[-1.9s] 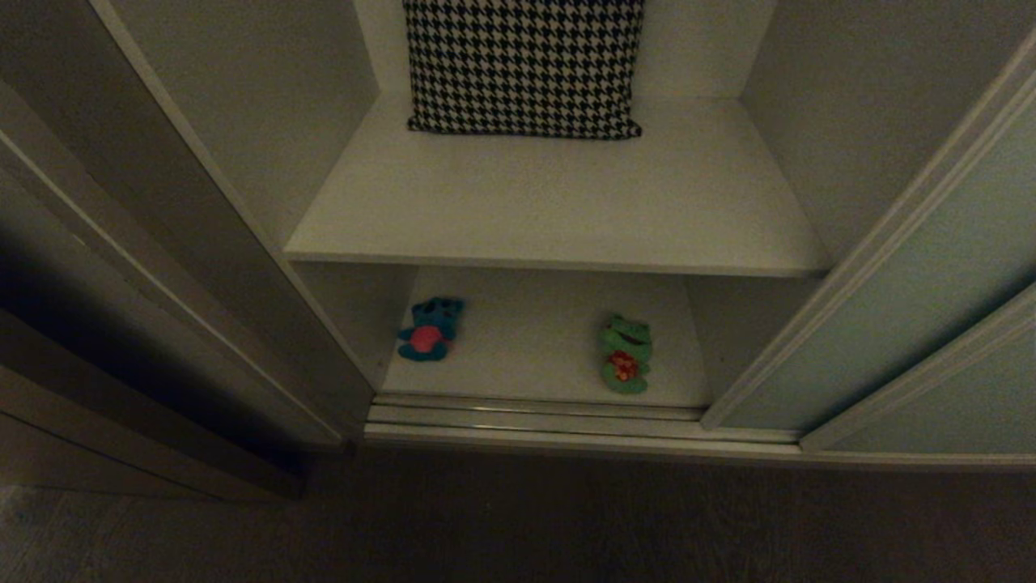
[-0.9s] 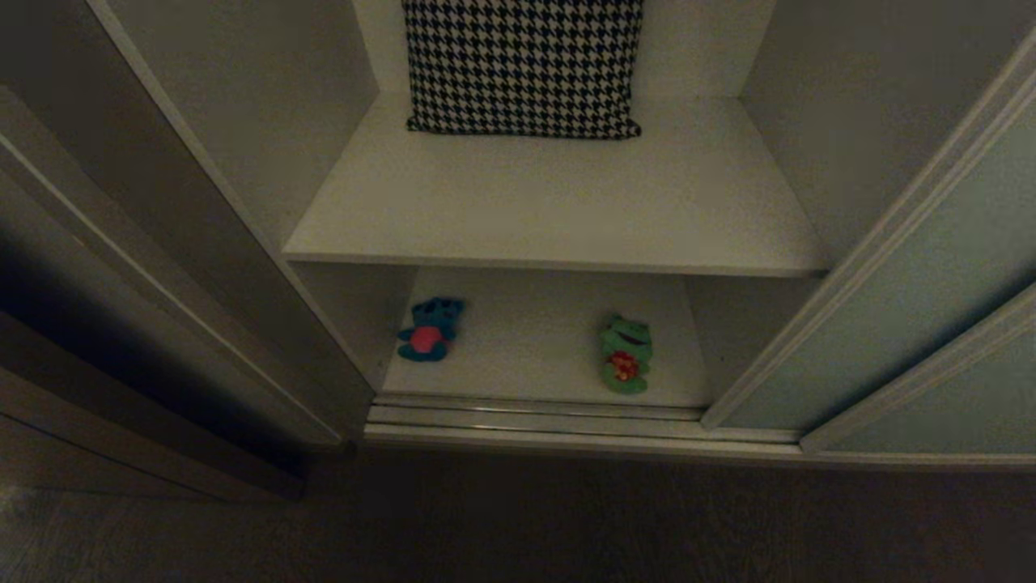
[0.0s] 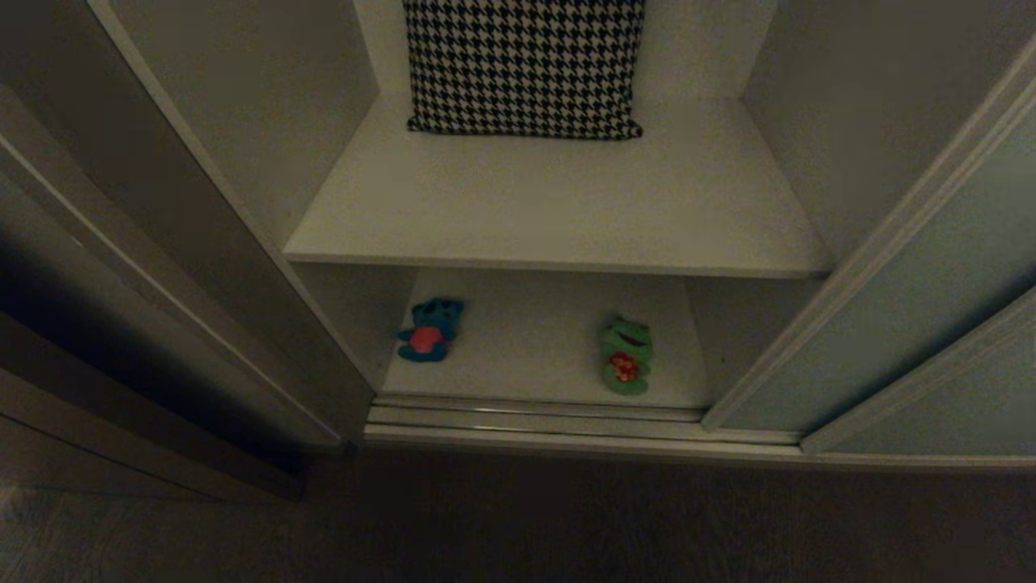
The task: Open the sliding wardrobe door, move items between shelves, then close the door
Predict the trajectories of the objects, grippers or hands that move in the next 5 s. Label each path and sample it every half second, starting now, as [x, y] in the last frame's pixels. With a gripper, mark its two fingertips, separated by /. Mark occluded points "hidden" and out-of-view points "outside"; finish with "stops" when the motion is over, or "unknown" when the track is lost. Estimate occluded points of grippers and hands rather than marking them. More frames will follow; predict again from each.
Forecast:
frosted glass sliding wardrobe door: [958, 398] [958, 398] [958, 398] [958, 398] [958, 398] [958, 398] [958, 398] [951, 384] [938, 360] [925, 335] [911, 310]
robot's right gripper: outside outside outside outside outside outside outside outside outside outside [1020, 118]/[1021, 118]

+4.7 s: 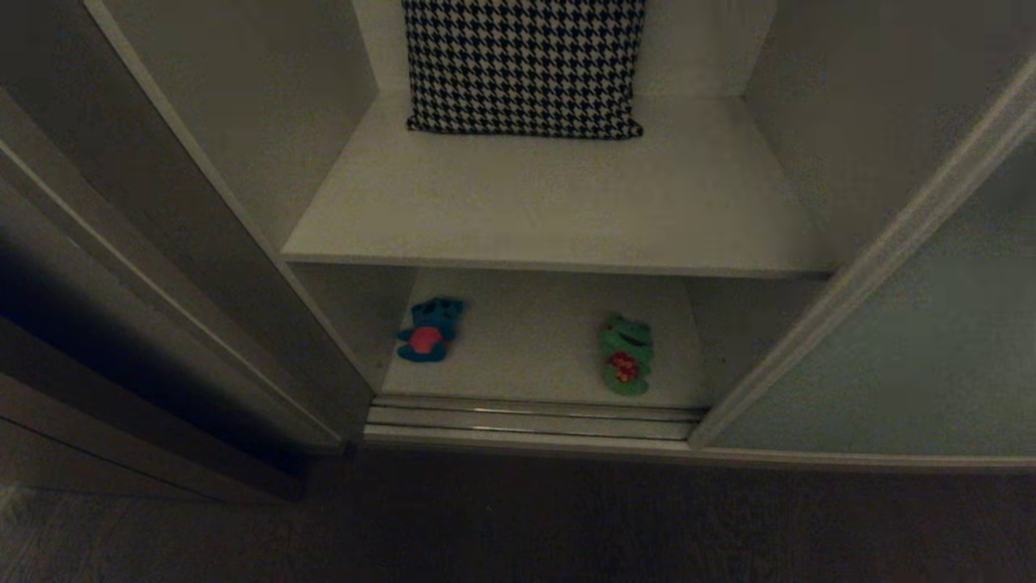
frosted glass sliding wardrobe door: [921, 327] [905, 301] [890, 275] [873, 252] [863, 250] [844, 244] [792, 230] [745, 219] [707, 211] [675, 205] [656, 202]
robot's right gripper: outside [1009, 113]/[1010, 113] [987, 80]/[988, 79] outside outside outside outside [766, 85]/[768, 84] outside outside outside

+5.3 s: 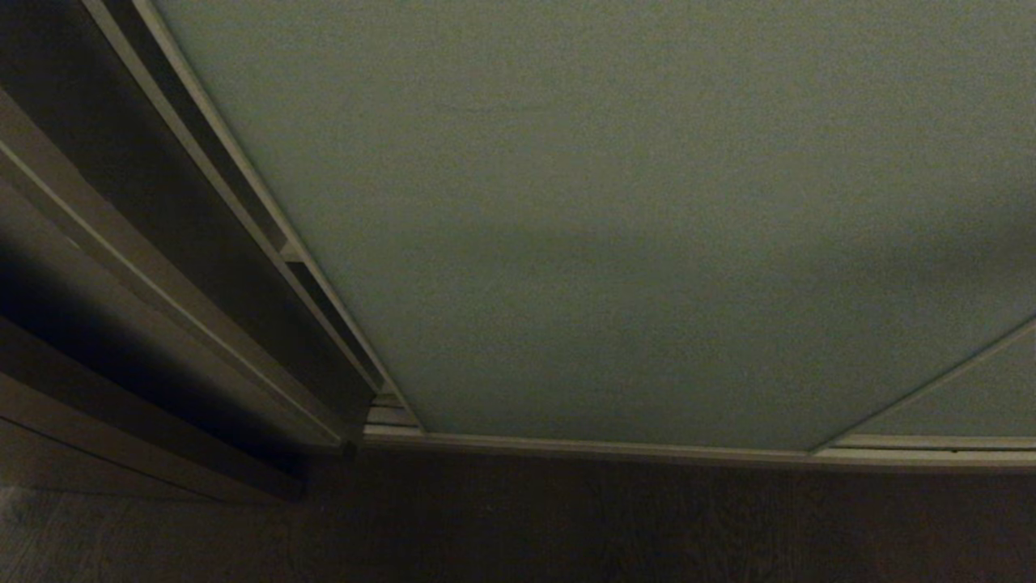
frosted glass sliding wardrobe door: [649, 201] [649, 201] [646, 200] [635, 197] [609, 193] [582, 187] stops

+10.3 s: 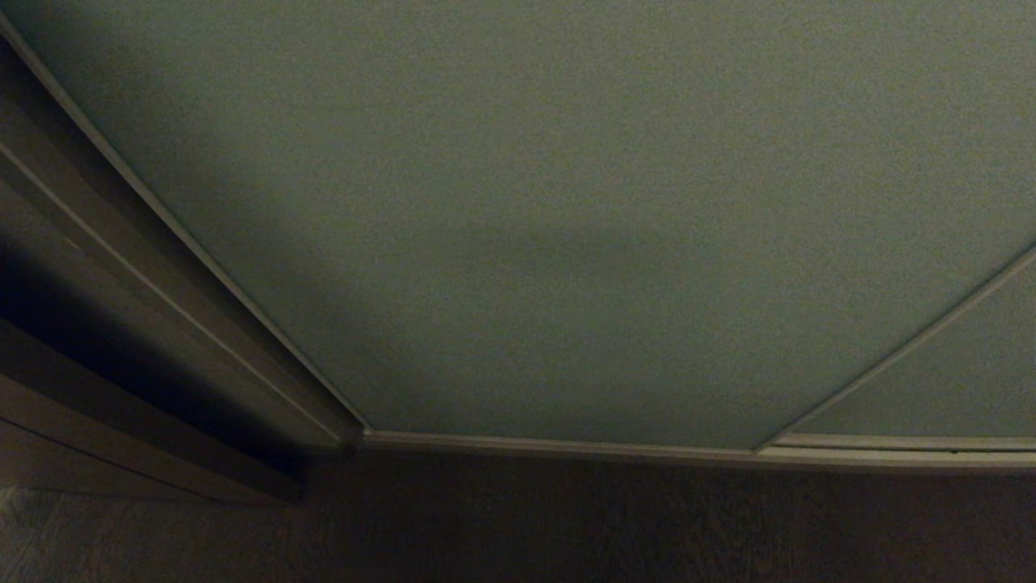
frosted glass sliding wardrobe door: [578, 186] [590, 189] [611, 193] [630, 196] [657, 202] [700, 210] [733, 217] [775, 225] [821, 235] [866, 252] [895, 277]
robot's left gripper: outside outside outside outside outside outside outside outside outside outside [58, 336]/[60, 336]

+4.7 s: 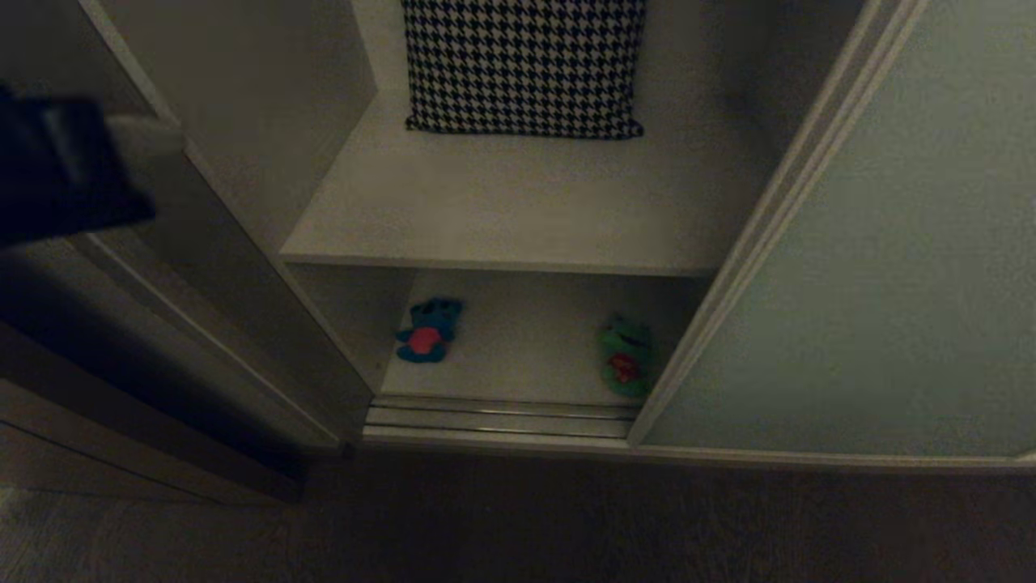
frosted glass sliding wardrobe door: [885, 261] [903, 292] [919, 322] [930, 345] [935, 354] [940, 357] [945, 367] [946, 366] [943, 359] [942, 352] [942, 346]
robot's left gripper: [174, 124]/[175, 124] [30, 523]/[31, 524] outside stops

